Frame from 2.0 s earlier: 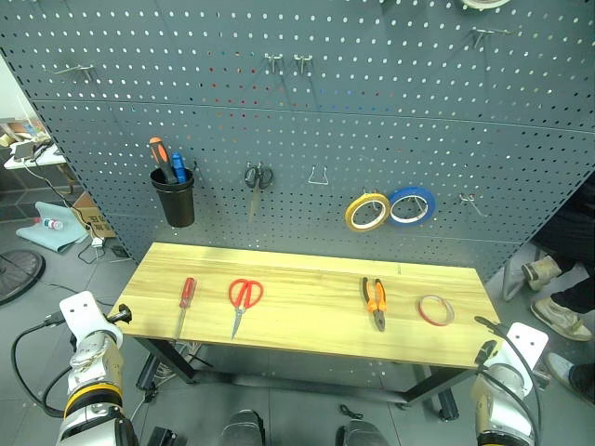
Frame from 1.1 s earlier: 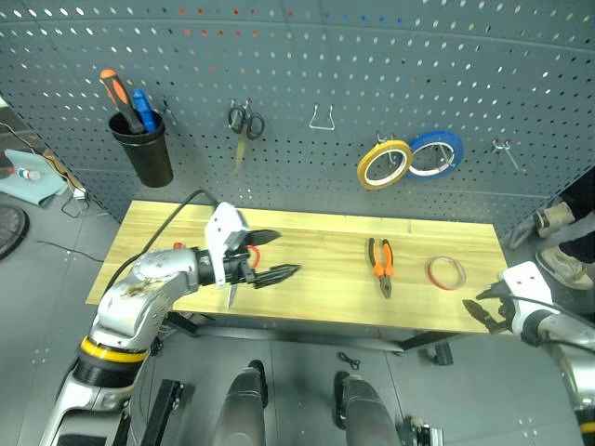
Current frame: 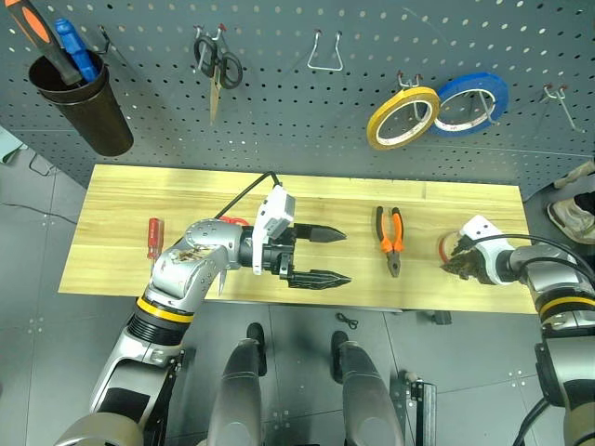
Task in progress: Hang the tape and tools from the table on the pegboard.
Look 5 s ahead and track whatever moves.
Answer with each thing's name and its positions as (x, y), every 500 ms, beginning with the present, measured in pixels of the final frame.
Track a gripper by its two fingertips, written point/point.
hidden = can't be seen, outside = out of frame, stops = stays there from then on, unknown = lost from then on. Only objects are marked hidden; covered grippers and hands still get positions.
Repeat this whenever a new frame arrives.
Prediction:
red tape roll: (457, 249) (478, 246) (504, 182) (531, 118) (543, 125) (549, 125) (551, 125) (556, 124) (564, 132) (565, 135) (566, 136)
orange-handled pliers: (390, 241) (396, 242) (392, 240) (388, 238) (392, 237) (396, 236) (397, 236) (362, 199) (362, 29) (376, 17) (372, 31)
red-handled scissors: (228, 251) (232, 249) (229, 250) (226, 251) (228, 249) (230, 246) (232, 244) (231, 243) (238, 238) stops
red-handled screwdriver: (154, 253) (160, 251) (156, 252) (152, 254) (155, 251) (159, 248) (160, 246) (158, 246) (166, 242) (168, 241) (170, 240)
left gripper: (347, 237)/(351, 280) (348, 216)/(355, 256) (364, 187)/(374, 223) (379, 157)/(392, 189) (338, 189)/(351, 221) (288, 230)/(301, 261) (269, 244)/(282, 274) (258, 202)/(274, 226) (237, 113)/(249, 118) (244, 107)/(254, 106) (236, 152)/(255, 154)
right gripper: (451, 255)/(442, 267) (464, 262)/(464, 282) (486, 212)/(488, 234) (508, 163)/(511, 186) (464, 191)/(458, 201) (420, 202)/(403, 203) (396, 205)/(379, 204) (363, 156)/(342, 158) (358, 11)/(337, 15) (369, 0)/(349, 0) (370, 44)/(339, 57)

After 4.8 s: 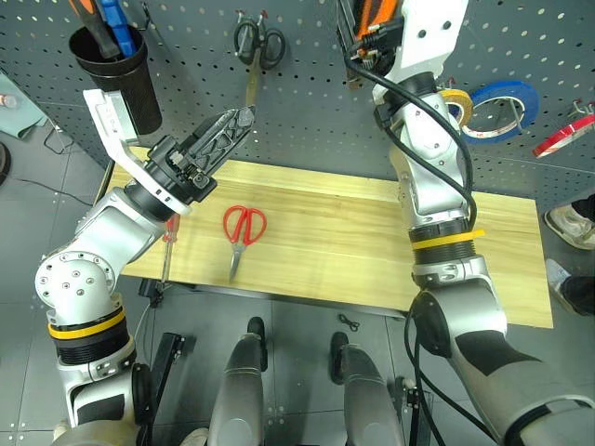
red tape roll: (565, 136) (568, 138) (563, 134) (556, 130) (550, 125) (554, 128) (552, 132) (549, 136) (545, 133) (553, 133) (562, 133)
orange-handled pliers: (369, 30) (377, 33) (367, 35) (361, 35) (352, 35) (357, 35) (359, 38) (358, 43) (355, 41) (362, 37) (369, 33)
red-handled scissors: (242, 238) (244, 237) (240, 238) (238, 239) (241, 231) (251, 128) (248, 98) (236, 83) (247, 79) (250, 72) (252, 65)
red-handled screwdriver: (169, 241) (171, 239) (168, 239) (165, 240) (161, 242) hidden hidden (165, 244) (166, 242) (169, 231) (171, 220)
left gripper: (244, 110)/(254, 110) (224, 216)/(256, 221) (221, 242)/(253, 245) (230, 259)/(239, 259) (229, 248)/(237, 250) (234, 162)/(244, 166) (231, 136)/(242, 140) (210, 160)/(259, 177) (138, 226)/(184, 228) (149, 216)/(183, 219) (161, 206)/(183, 210)
right gripper: (363, 0)/(340, 0) (380, 111)/(337, 143) (355, 174)/(328, 211) (339, 215)/(323, 253) (343, 208)/(324, 247) (344, 102)/(312, 150) (348, 57)/(310, 106) (334, 138)/(301, 181) (299, 188)/(278, 235) (308, 176)/(287, 222) (317, 163)/(297, 208)

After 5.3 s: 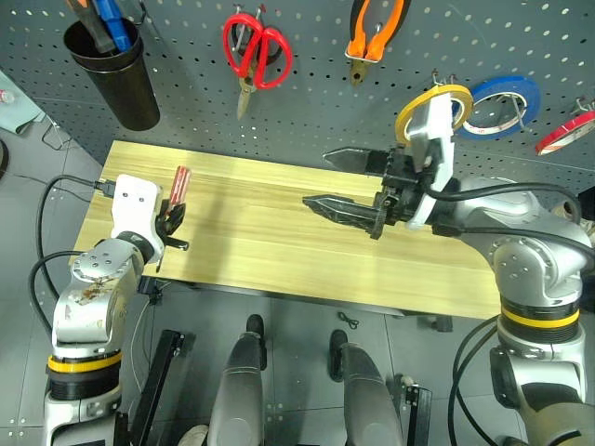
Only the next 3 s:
red tape roll: (567, 133) (579, 139) (588, 141) (586, 141) (580, 144) (546, 158) (475, 181)
orange-handled pliers: (374, 31) (389, 30) (397, 33) (396, 33) (396, 37) (371, 69) (322, 127)
red-handled scissors: (254, 61) (270, 66) (272, 63) (272, 64) (279, 68) (271, 95) (249, 153)
red-handled screwdriver: (172, 213) (144, 35) hidden (154, 25) (165, 27) (167, 63) (165, 133)
left gripper: (168, 201)/(182, 204) (139, 42)/(155, 45) outside (144, 4)/(173, 5) (178, 48)/(238, 54) (282, 244)/(305, 272) (263, 264)/(288, 283)
right gripper: (323, 156)/(302, 200) (328, 30)/(298, 59) (341, 0)/(311, 1) (357, 14)/(322, 28) (378, 102)/(345, 146) (412, 239)/(380, 256) (440, 303)/(424, 298)

